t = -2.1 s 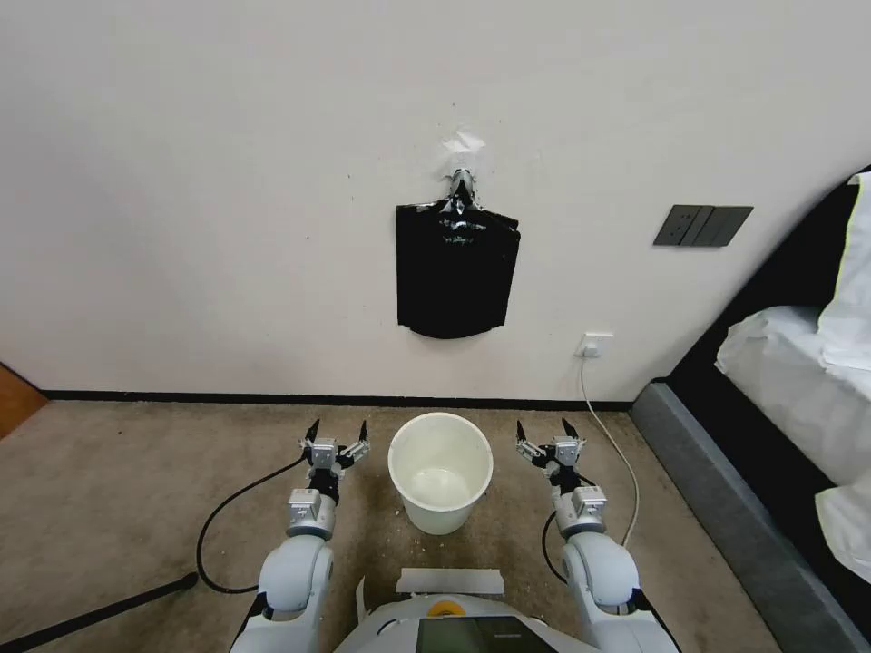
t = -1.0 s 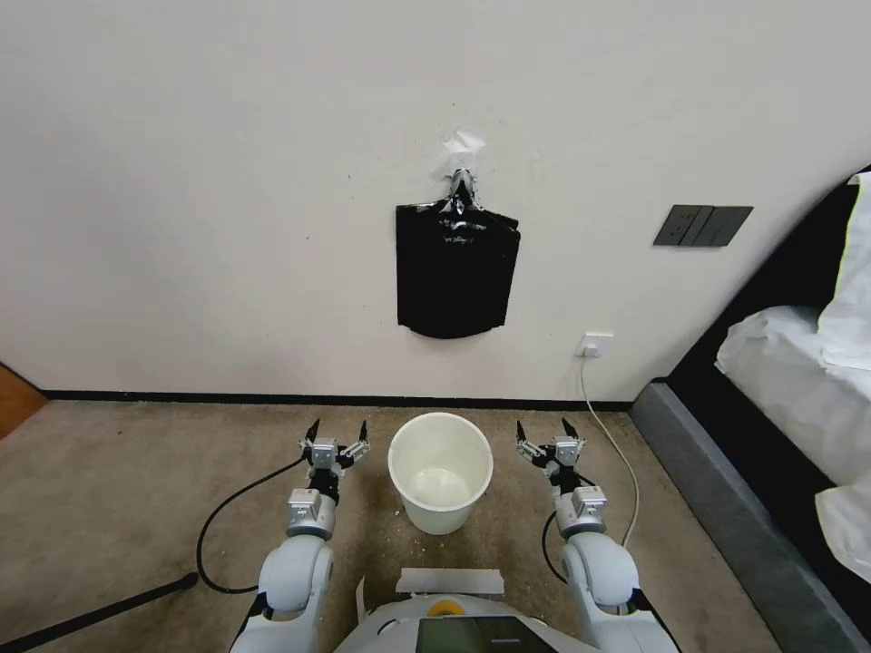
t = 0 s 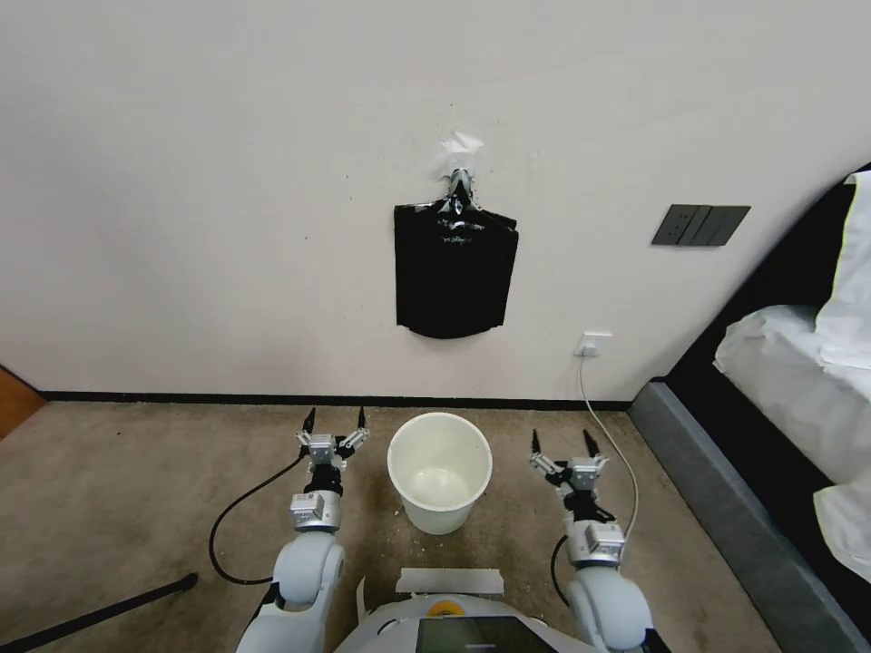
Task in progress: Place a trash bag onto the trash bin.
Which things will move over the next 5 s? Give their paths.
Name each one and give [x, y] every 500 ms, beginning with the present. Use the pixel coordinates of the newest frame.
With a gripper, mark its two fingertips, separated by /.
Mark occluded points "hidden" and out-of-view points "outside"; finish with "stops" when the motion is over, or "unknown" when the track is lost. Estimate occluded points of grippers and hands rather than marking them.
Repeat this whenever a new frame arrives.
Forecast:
robot's left gripper: [315, 409]/[361, 407] [329, 419]/[375, 420] [311, 430]/[358, 431] [299, 436]/[349, 435] [288, 437]/[341, 435] [289, 436]/[341, 434] [289, 438]/[342, 436] [290, 438]/[342, 437] [291, 441]/[343, 439] [296, 440]/[347, 439] [299, 436]/[350, 435]
robot's right gripper: [581, 430]/[532, 430] [566, 419]/[520, 419] [509, 331]/[476, 326] [477, 246]/[464, 214] [461, 215]/[453, 175] [461, 205]/[452, 166] [459, 198]/[455, 179] [458, 191]/[458, 191] [459, 200]/[459, 200] [454, 233]/[453, 233] [449, 279]/[449, 279]

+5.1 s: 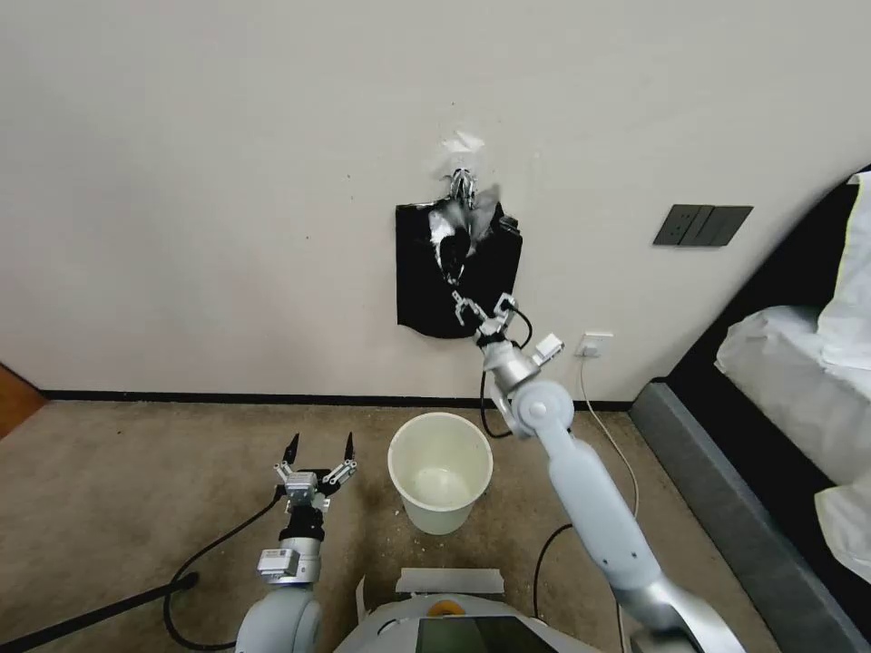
black trash bag: [459, 263] [456, 270] [460, 275] [463, 278] [463, 280] [464, 282] [463, 283] [462, 284] [460, 282] [444, 281] [441, 280]
robot's left gripper: [300, 435]/[351, 434] [306, 434]/[356, 433] [311, 430]/[362, 430] [325, 392]/[377, 401] [354, 340]/[403, 361] [415, 282]/[460, 307] [423, 287]/[461, 305] [444, 291]/[457, 297] [439, 288]/[439, 288] [418, 276]/[419, 276] [414, 273]/[414, 273]
robot's right gripper: [448, 286]/[448, 285] [443, 328]/[443, 327] [445, 350]/[445, 350] [449, 371]/[449, 371] [449, 384]/[448, 384] [449, 391]/[449, 391] [451, 388]/[451, 388] [452, 387]/[452, 387] [458, 379]/[457, 380] [504, 364]/[481, 370] [495, 291]/[447, 323]

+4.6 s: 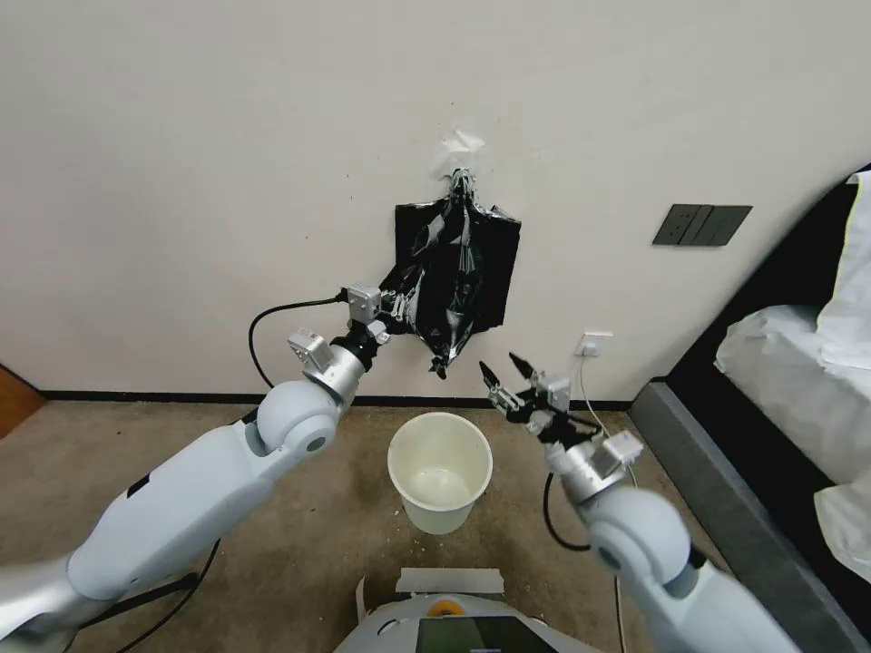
black trash bag: [441, 280] [441, 280] [442, 280] [443, 279] [449, 280] [455, 281] [456, 287] [453, 321] [448, 365] [439, 378] [446, 399]
robot's left gripper: [418, 276]/[418, 276] [415, 272]/[416, 272] [422, 269]/[422, 269] [424, 269]/[425, 269] [425, 268]/[425, 268] [414, 276]/[414, 276] [405, 290]/[405, 291] [398, 319]/[398, 319] [403, 331]/[403, 331] [406, 344]/[406, 344] [420, 359]/[420, 359]
robot's right gripper: [510, 355]/[481, 364] [485, 283]/[438, 317] [473, 280]/[435, 318] [469, 286]/[449, 310] [471, 302]/[469, 304] [476, 280]/[476, 280] [507, 273]/[506, 273] [498, 315]/[497, 315] [490, 350]/[490, 350] [484, 381]/[484, 381] [510, 385]/[510, 385]

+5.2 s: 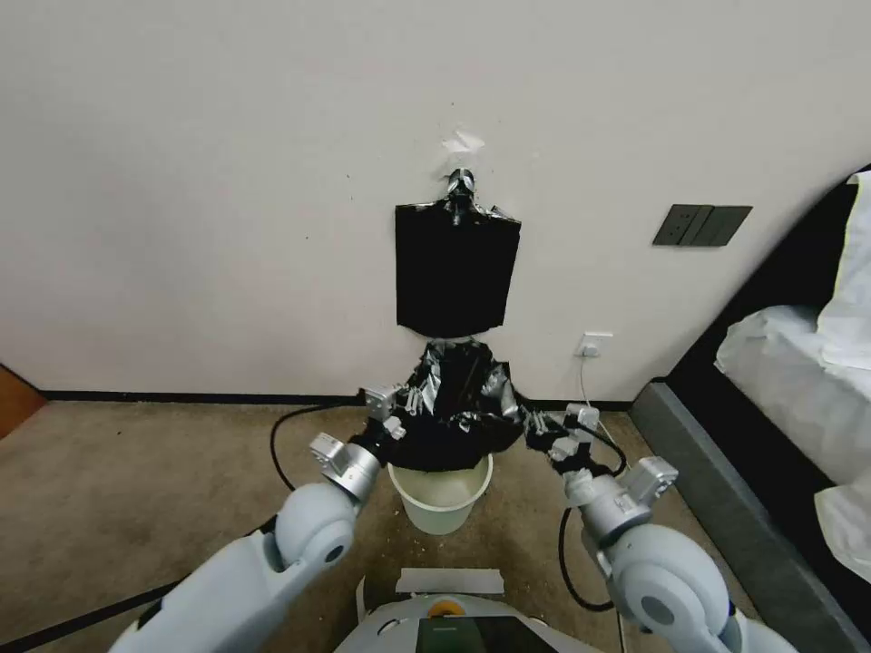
black trash bag: [452, 408] [450, 435] [446, 445] [441, 455] [438, 470] stops
robot's left gripper: [430, 370]/[430, 370] [417, 401]/[418, 401] [401, 438]/[401, 438] [388, 460]/[389, 460] [382, 485]/[382, 485] [380, 481]/[380, 481] [378, 477]/[378, 477] [354, 480]/[378, 482] [330, 486]/[373, 492] [303, 451]/[355, 458] [318, 454]/[369, 464]
robot's right gripper: [513, 398]/[513, 398] [509, 426]/[509, 426] [501, 462]/[501, 462] [502, 472]/[502, 472] [498, 493]/[498, 493] [494, 490]/[494, 490] [496, 492]/[496, 492] [519, 509]/[499, 502] [539, 507]/[497, 498] [524, 420]/[484, 436] [487, 389]/[461, 411]

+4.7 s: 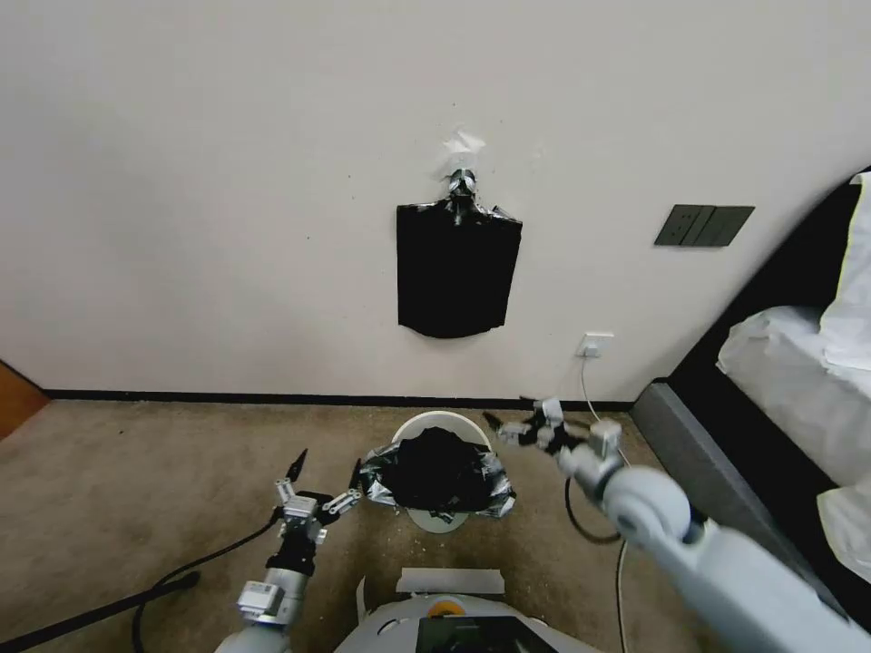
black trash bag: [437, 475] [437, 475] [437, 475] [436, 476] [438, 477] [443, 469] [443, 451] [440, 449] [430, 466] stops
white trash bin: [440, 469] [440, 469] [440, 469] [440, 469] [442, 466] [452, 454] [461, 450] [458, 455] [448, 469] stops
robot's left gripper: [313, 452]/[364, 461] [312, 454]/[364, 464] [299, 460]/[352, 467] [302, 459]/[355, 467] [304, 458]/[356, 465] [304, 448]/[356, 455] [309, 433]/[359, 440] [310, 427]/[361, 434] [313, 432]/[364, 439] [322, 437]/[373, 444] [328, 438]/[377, 447]
robot's right gripper: [520, 392]/[485, 407] [475, 392]/[453, 415] [455, 408]/[440, 429] [453, 419]/[447, 427] [452, 421]/[451, 423] [474, 405]/[473, 406] [507, 422]/[505, 421] [502, 446]/[500, 445] [491, 463]/[489, 462] [514, 453]/[489, 444] [478, 420]/[439, 434]

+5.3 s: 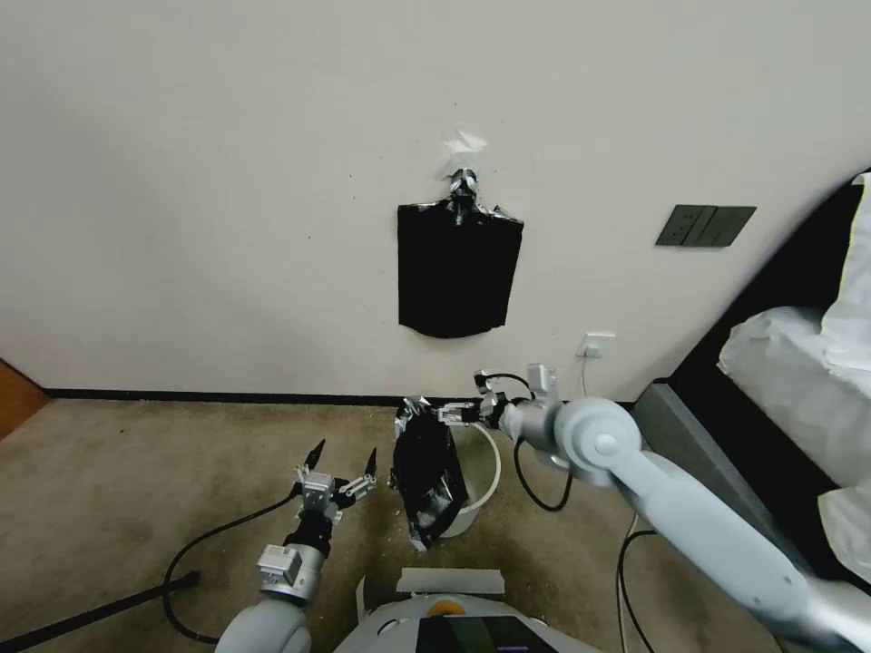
black trash bag: [427, 471] [427, 471] [427, 471] [429, 468] [429, 468] [429, 468] [429, 468] [429, 467] [430, 451] [434, 432] [442, 421]
white trash bin: [446, 473] [446, 473] [446, 473] [446, 473] [446, 473] [446, 473] [445, 473] [445, 472] [448, 460] [452, 453] [451, 444]
robot's left gripper: [325, 444]/[375, 451] [331, 442]/[380, 450] [335, 444]/[383, 452] [357, 440]/[400, 447] [372, 436]/[413, 439] [387, 453]/[426, 452] [392, 458]/[417, 457] [403, 458]/[405, 457] [402, 445]/[403, 445] [405, 429]/[405, 429] [398, 410]/[399, 410]
robot's right gripper: [461, 401]/[425, 407] [453, 414]/[428, 418] [441, 427]/[436, 429] [445, 424]/[444, 424] [433, 429]/[433, 429] [439, 429]/[439, 429] [439, 429]/[439, 429] [440, 430]/[440, 430] [450, 418]/[450, 418] [461, 374]/[461, 374] [502, 377]/[501, 377]

